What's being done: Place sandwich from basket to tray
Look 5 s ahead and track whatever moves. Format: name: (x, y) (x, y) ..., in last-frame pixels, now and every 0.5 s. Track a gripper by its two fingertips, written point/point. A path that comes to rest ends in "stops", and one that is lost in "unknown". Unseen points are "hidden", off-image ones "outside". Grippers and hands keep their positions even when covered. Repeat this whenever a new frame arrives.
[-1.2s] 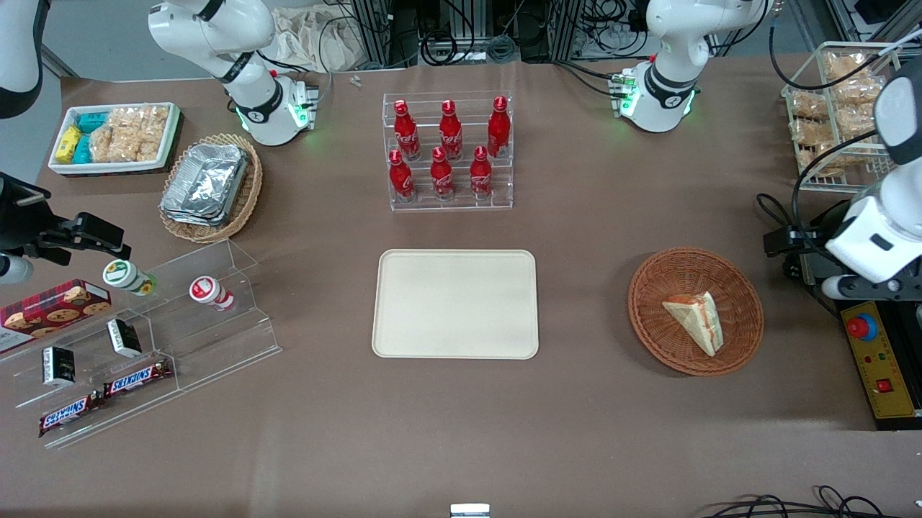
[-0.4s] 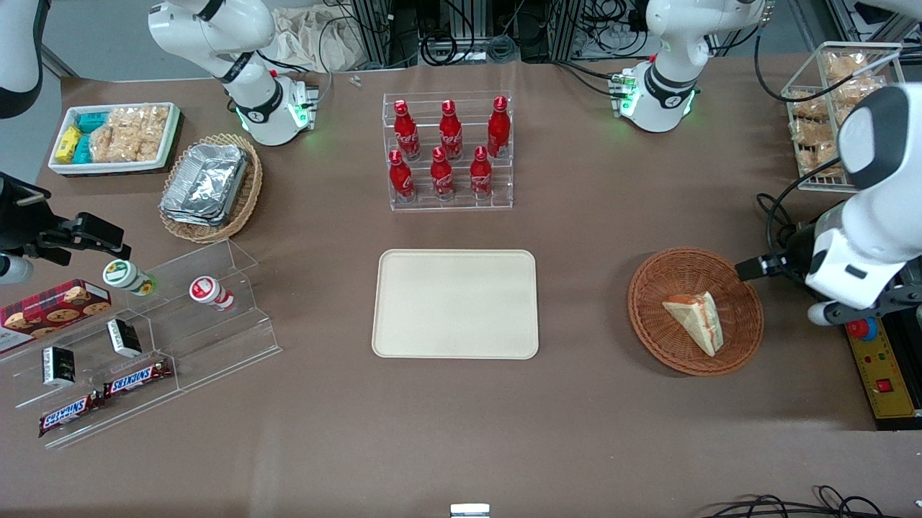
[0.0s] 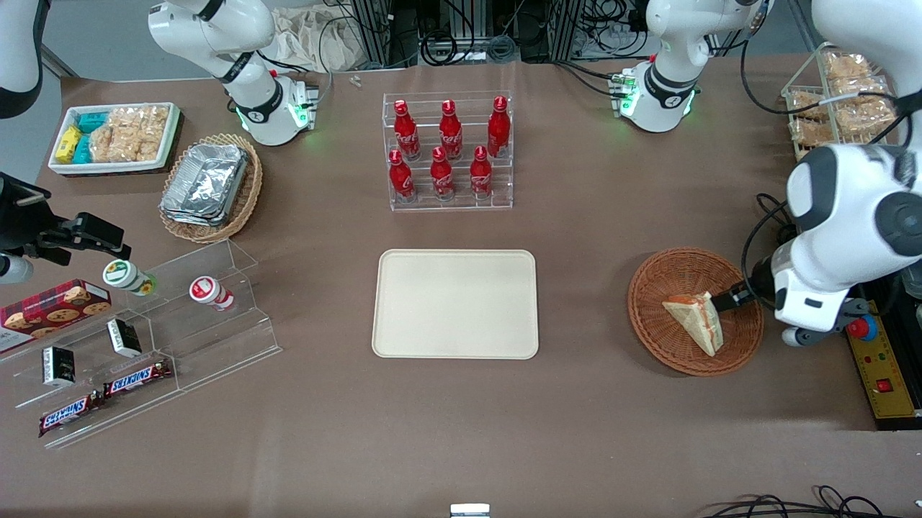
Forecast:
triangular sandwich: (697, 318) (697, 318) (697, 318) (697, 318) (697, 318) (724, 300) (753, 278) (618, 277) (532, 298) hidden hidden
gripper: (722, 310)/(760, 288) (715, 328)/(746, 300) (709, 330)/(736, 300) (697, 328)/(723, 300) (692, 322)/(704, 310) (729, 308)/(736, 302) (743, 270)/(753, 265) (609, 267)/(619, 265) (532, 290)/(541, 288) (516, 297)/(524, 296) (512, 296)/(520, 295)

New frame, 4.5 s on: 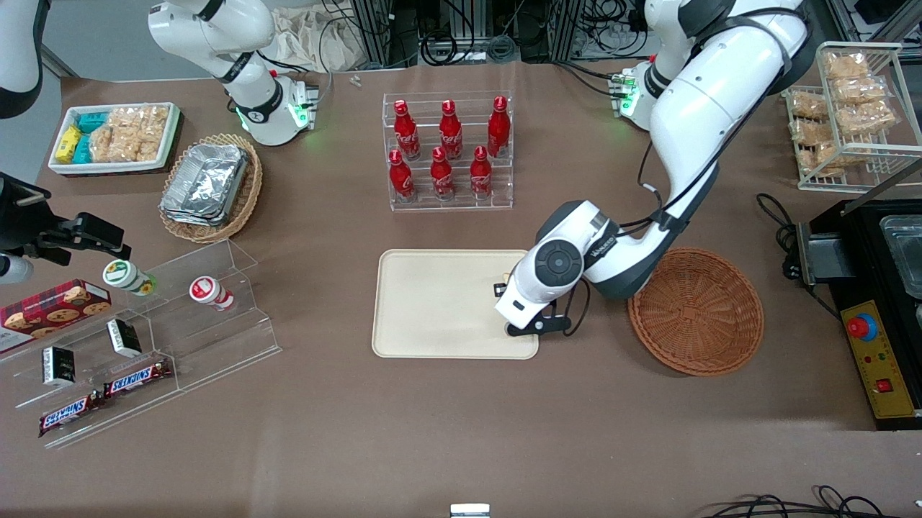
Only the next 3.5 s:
gripper: (515, 297)/(524, 296) (512, 296)/(520, 295) (502, 297)/(529, 294) (503, 300)/(541, 294) (552, 307)/(595, 295) (609, 283)/(656, 267) (702, 234)/(755, 229) unknown

